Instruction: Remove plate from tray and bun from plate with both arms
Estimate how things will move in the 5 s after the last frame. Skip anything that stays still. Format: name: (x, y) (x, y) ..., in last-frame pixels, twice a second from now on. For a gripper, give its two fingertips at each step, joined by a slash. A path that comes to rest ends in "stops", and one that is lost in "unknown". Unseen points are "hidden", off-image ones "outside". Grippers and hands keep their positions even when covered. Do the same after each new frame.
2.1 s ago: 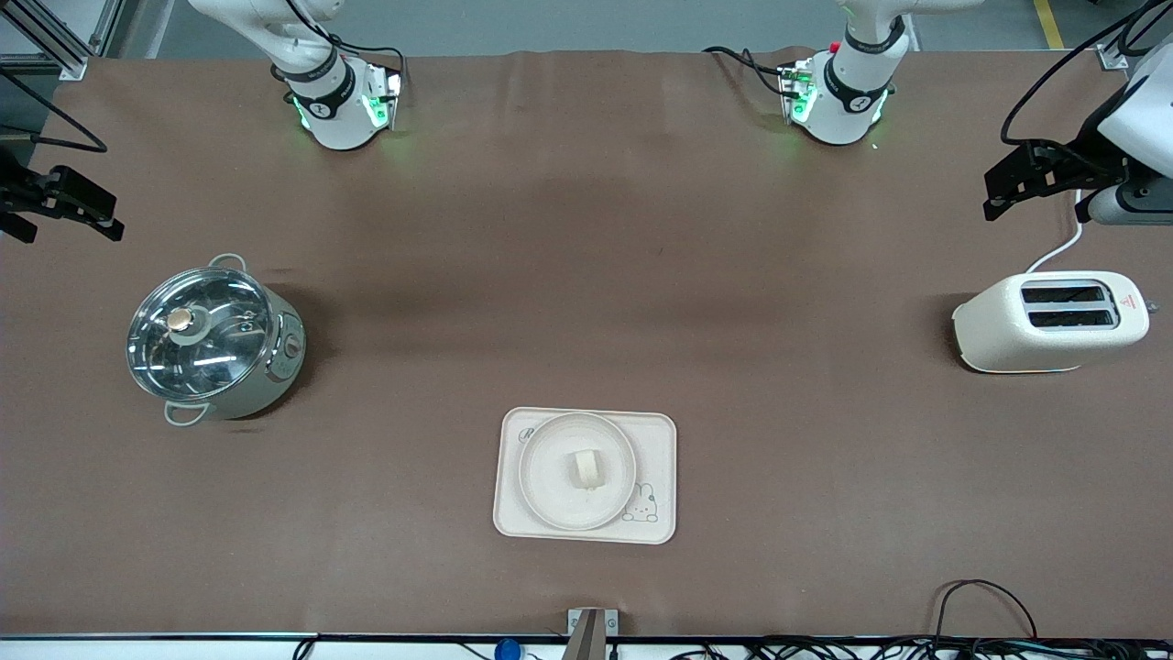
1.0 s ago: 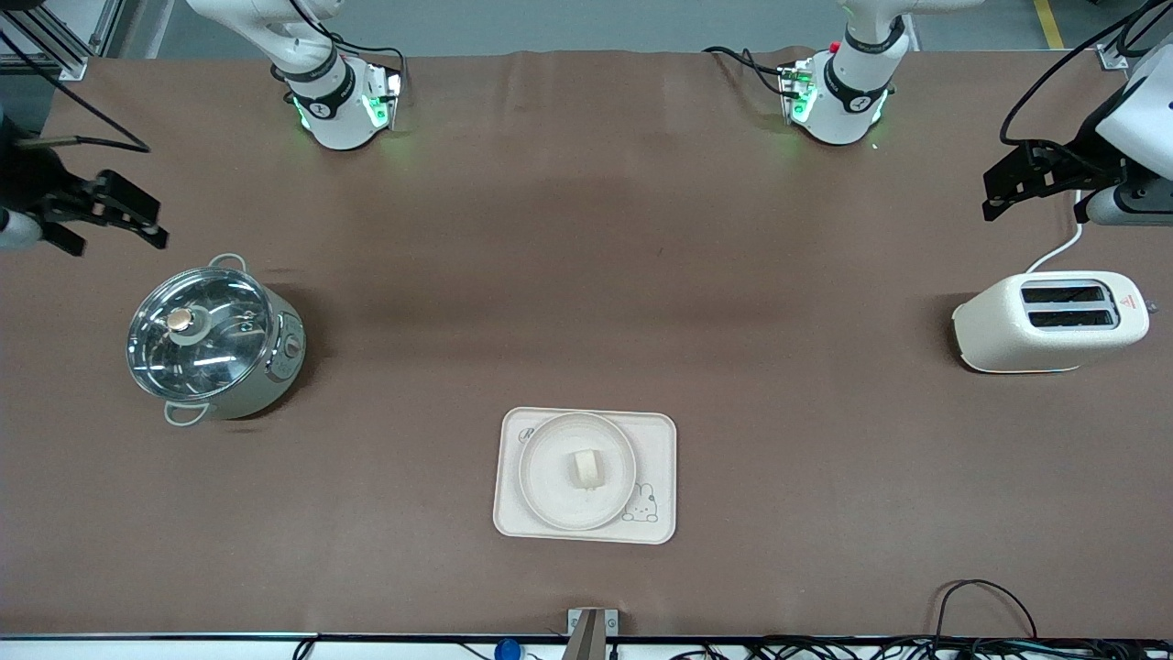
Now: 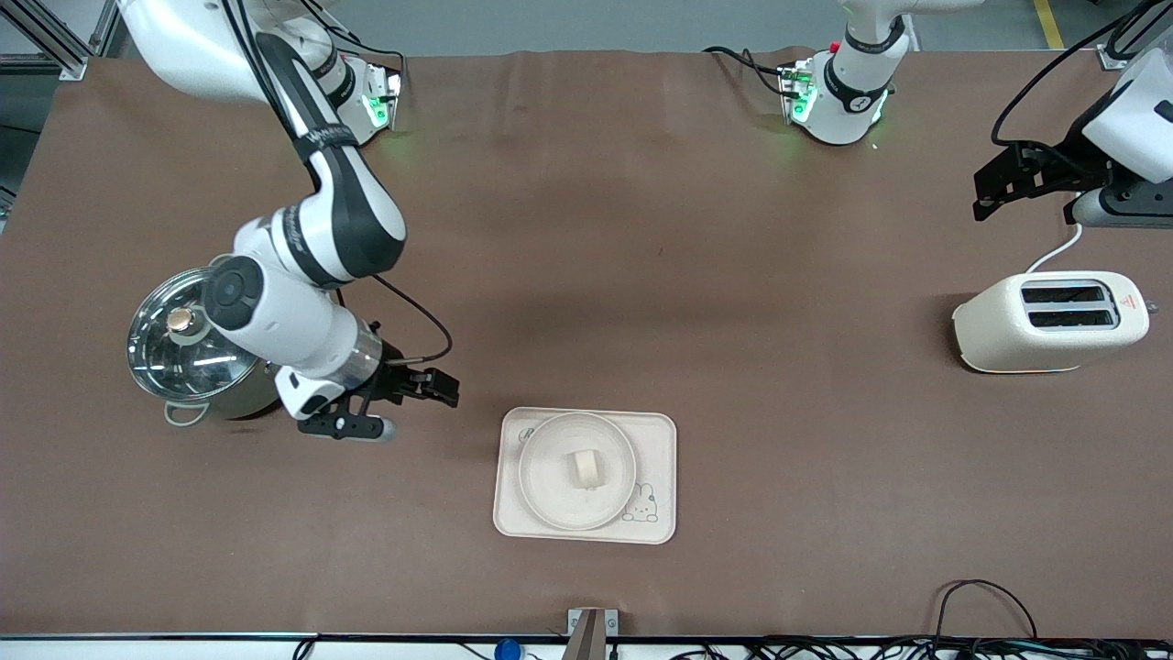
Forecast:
round white plate: (577, 471) (577, 471) (577, 471) (577, 471) (579, 471) (581, 471) (588, 449) (604, 395) (594, 343) stops
small pale bun: (586, 469) (586, 469) (586, 469) (586, 469) (588, 469) (590, 469) (596, 445) (611, 391) (602, 339) stops
robot's left gripper: (979, 214)/(1063, 218) (978, 215)/(1061, 218) (980, 216)/(1063, 219) (977, 220)/(1059, 222) (977, 220)/(1058, 223) (974, 221)/(1056, 224) (973, 222)/(1054, 224) (968, 226)/(1049, 229) (921, 237)/(996, 233) (838, 305)/(902, 296) (722, 345)/(776, 331)
robot's right gripper: (403, 400)/(454, 402) (466, 420)/(513, 427) (485, 446)/(530, 456) (496, 466)/(536, 474) (510, 466)/(543, 472) (523, 471)/(533, 472) (544, 468)/(546, 469) (550, 402)/(552, 402) (542, 350)/(544, 349) (520, 345)/(538, 343) (415, 375)/(465, 367)

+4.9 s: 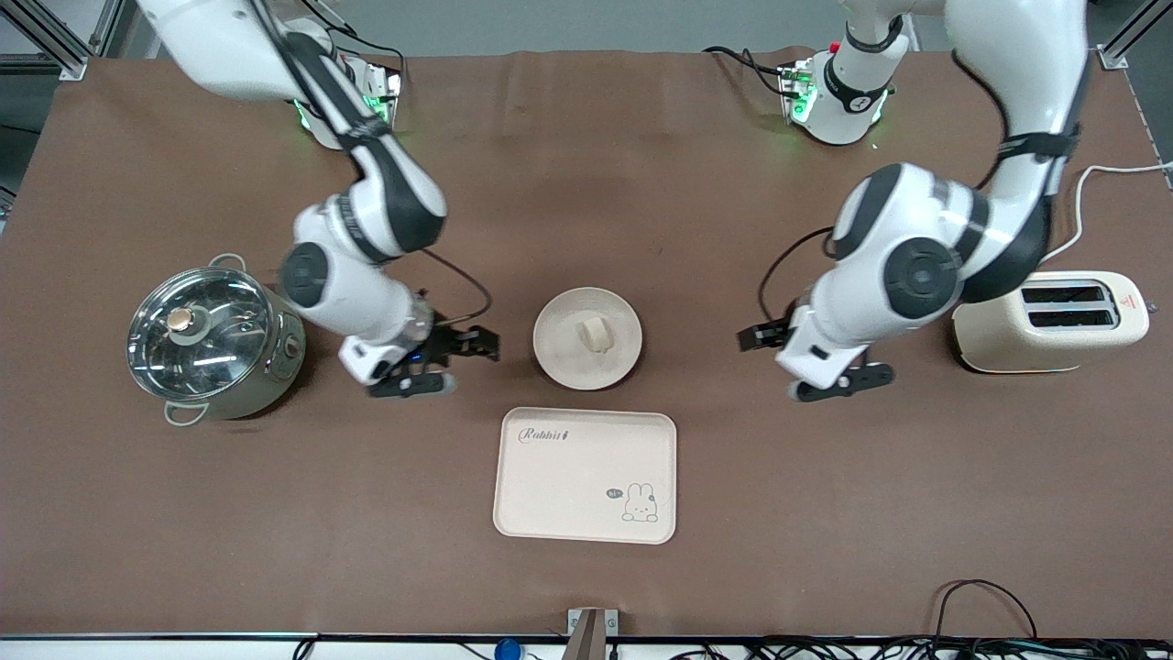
small pale bun: (596, 334) (596, 334) hidden hidden hidden hidden (706, 431) hidden (817, 401) stops
robot's left gripper: (749, 343)/(805, 331) (620, 336)/(668, 318) (581, 339)/(622, 321) (574, 341)/(609, 326) (582, 339)/(605, 329) (588, 355)/(597, 350) (669, 420)/(680, 414) (784, 434)/(795, 428) (807, 415)/(818, 409) (810, 418)/(841, 402) (847, 437)/(898, 416)
robot's right gripper: (449, 362)/(494, 356) (312, 394)/(370, 384) (305, 393)/(364, 383) (280, 402)/(339, 394) (279, 414)/(338, 406) (222, 408)/(283, 404) (73, 339)/(146, 337) (52, 287)/(127, 285) (73, 273)/(148, 268) (68, 251)/(146, 246) (38, 243)/(119, 241)

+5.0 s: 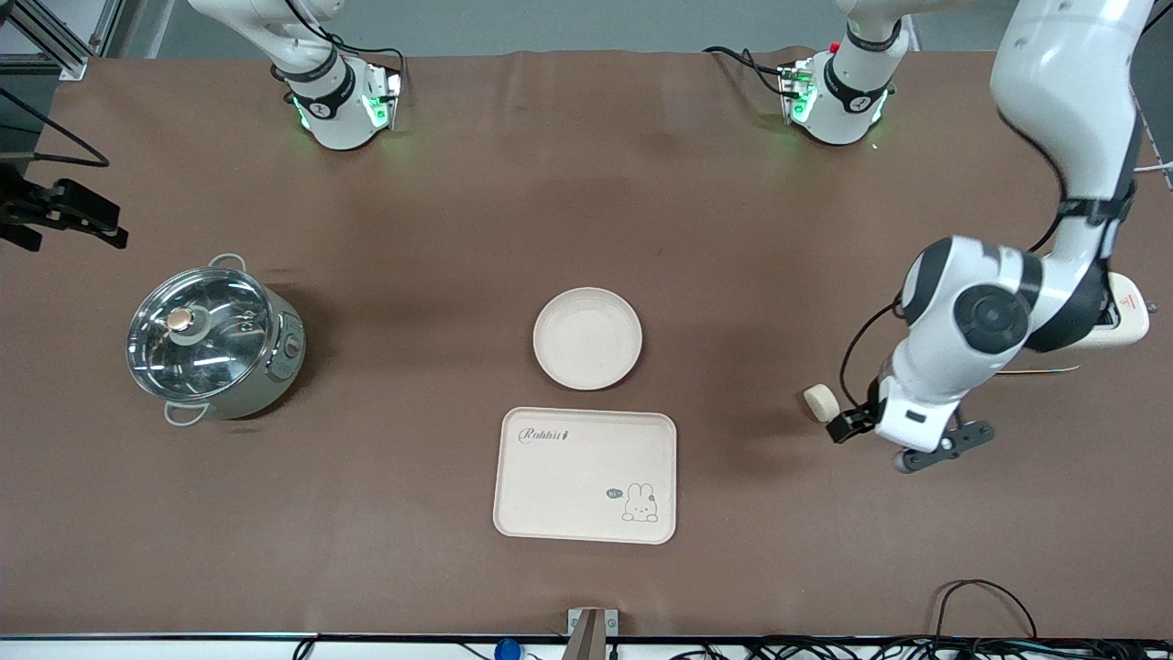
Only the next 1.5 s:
robot's left gripper: (842, 438)/(892, 417) (923, 355)/(989, 333) (1019, 285)/(1103, 276) (1019, 227)/(1108, 223)

